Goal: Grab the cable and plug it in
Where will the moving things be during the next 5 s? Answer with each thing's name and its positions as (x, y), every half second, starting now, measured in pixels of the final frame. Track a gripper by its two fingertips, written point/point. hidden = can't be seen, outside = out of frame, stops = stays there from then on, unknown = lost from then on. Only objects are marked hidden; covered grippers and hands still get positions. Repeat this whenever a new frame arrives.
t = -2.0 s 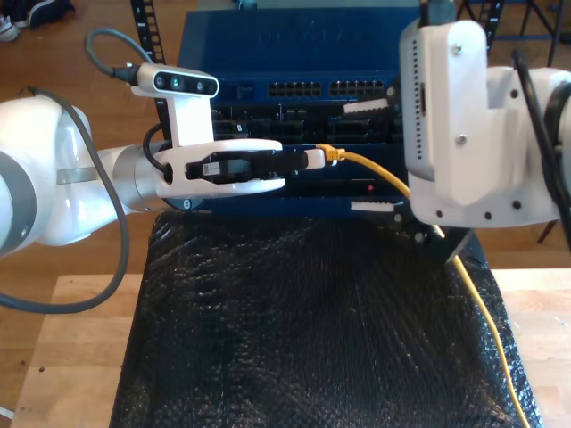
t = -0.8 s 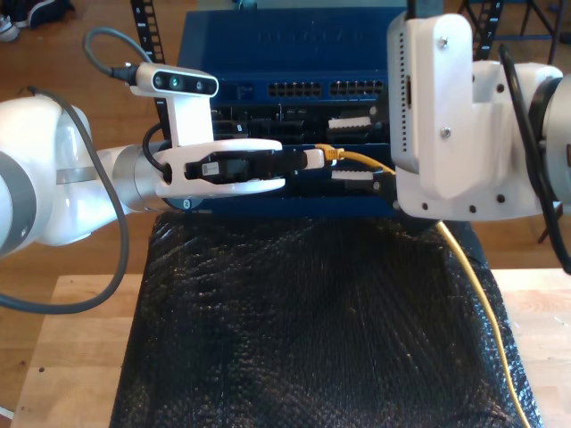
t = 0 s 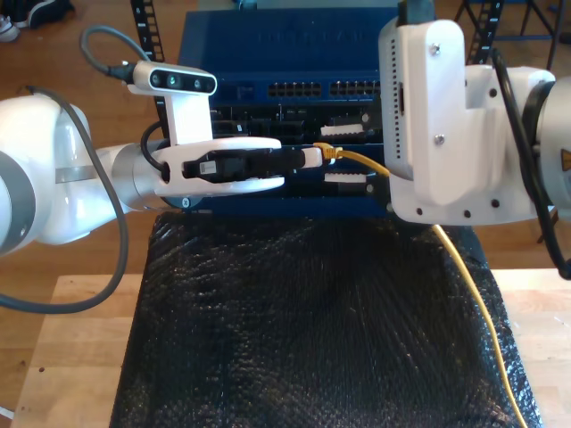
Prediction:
yellow ethernet cable: (454, 253) (458, 253) (462, 252) (466, 251) (473, 249) (471, 247) (469, 244) (499, 241) (528, 238) (539, 227) (528, 218)
robot's left gripper: (321, 165)/(315, 165) (320, 164)/(313, 164) (320, 164)/(313, 164) (320, 164)/(313, 164) (317, 162)/(310, 162) (324, 150)/(281, 149) (294, 131)/(252, 131) (222, 113)/(196, 115) (158, 155)/(147, 164) (106, 186)/(102, 213) (56, 235)/(41, 277)
robot's right gripper: (342, 173)/(339, 137) (342, 169)/(339, 139) (341, 166)/(339, 141) (341, 164)/(339, 141) (339, 157)/(338, 145) (338, 155)/(338, 143) (341, 150)/(340, 138) (344, 145)/(345, 134) (437, 151)/(438, 142) (459, 179)/(460, 171) (465, 194)/(466, 186)

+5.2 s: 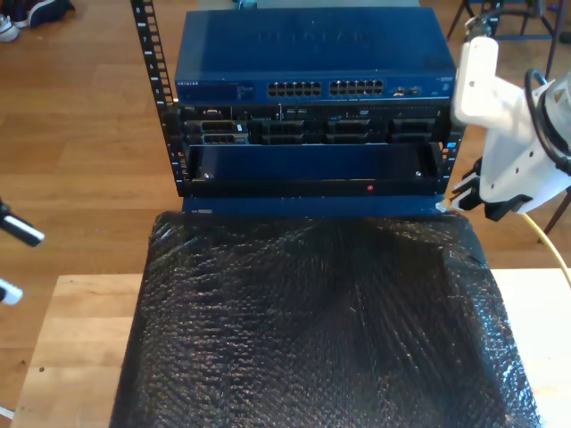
yellow ethernet cable: (523, 216) (521, 227) (520, 228) (519, 232) (518, 241) (518, 249) (518, 251) (510, 255) (496, 272) (488, 277) (486, 283)
robot's left gripper: (34, 244)/(15, 292) outside outside outside outside outside outside outside stops
robot's right gripper: (471, 203)/(472, 196) (472, 218)/(473, 211) (474, 218)/(475, 211) (472, 221)/(473, 214) (472, 231)/(473, 225) (471, 238)/(472, 231) (471, 236)/(472, 230) (458, 225)/(459, 219) (433, 218)/(434, 211) (411, 198)/(412, 191) (386, 199)/(387, 192)

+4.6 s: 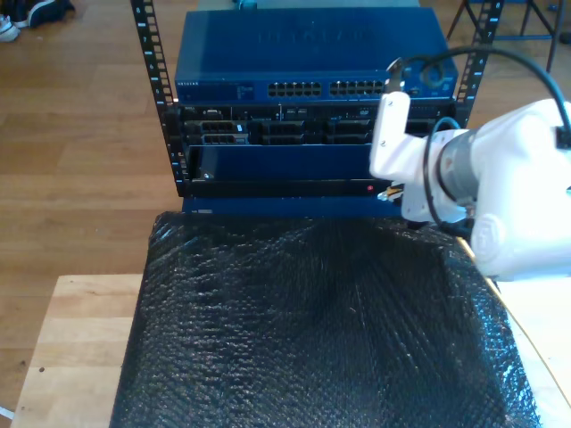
yellow ethernet cable: (486, 278) (485, 284) (485, 290) (488, 292) (483, 292) (482, 291) (482, 290) (482, 280) (482, 272) stops
robot's right gripper: (408, 196)/(409, 189) (385, 196)/(386, 190) (388, 197)/(390, 191) (394, 199)/(395, 193) (387, 191)/(387, 184) (379, 198)/(378, 191) (371, 200)/(370, 194) (382, 149)/(382, 142) (387, 135)/(388, 129) (382, 140)/(383, 133) (377, 135)/(378, 129)

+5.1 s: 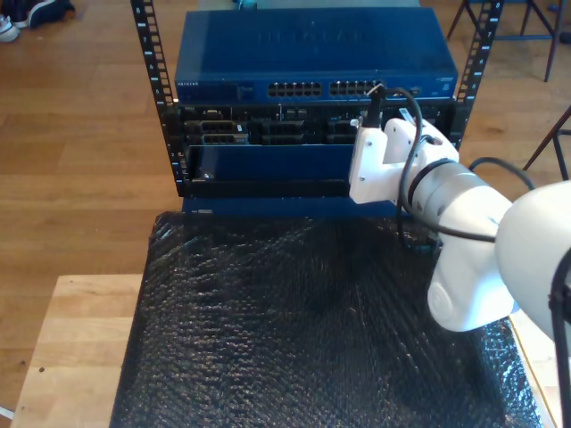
yellow ethernet cable: (480, 267) (480, 263) (480, 259) (481, 255) (483, 251) (486, 248) (482, 250) (475, 250) (474, 251) stops
robot's right gripper: (376, 130)/(377, 124) (371, 120)/(372, 114) (373, 114)/(375, 109) (381, 118)/(383, 113) (394, 111)/(396, 106) (398, 103)/(400, 98) (389, 109)/(390, 104) (386, 104)/(387, 99) (396, 110)/(397, 105) (396, 100)/(398, 95) (395, 104)/(396, 100)

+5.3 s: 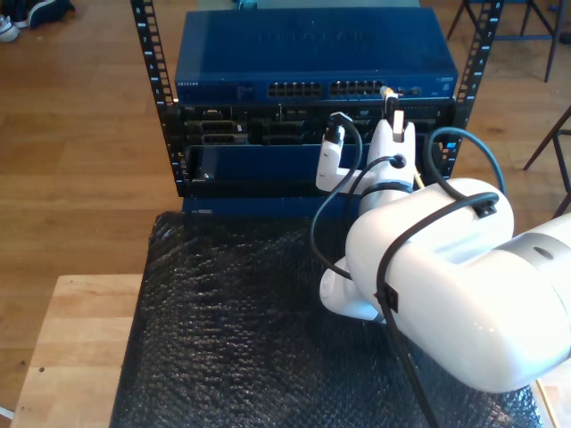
yellow ethernet cable: (467, 252) (463, 251) (462, 251) (461, 251) (459, 251) stops
robot's right gripper: (394, 107)/(395, 103) (389, 105)/(391, 101) (390, 105)/(391, 101) (388, 104)/(389, 99) stops

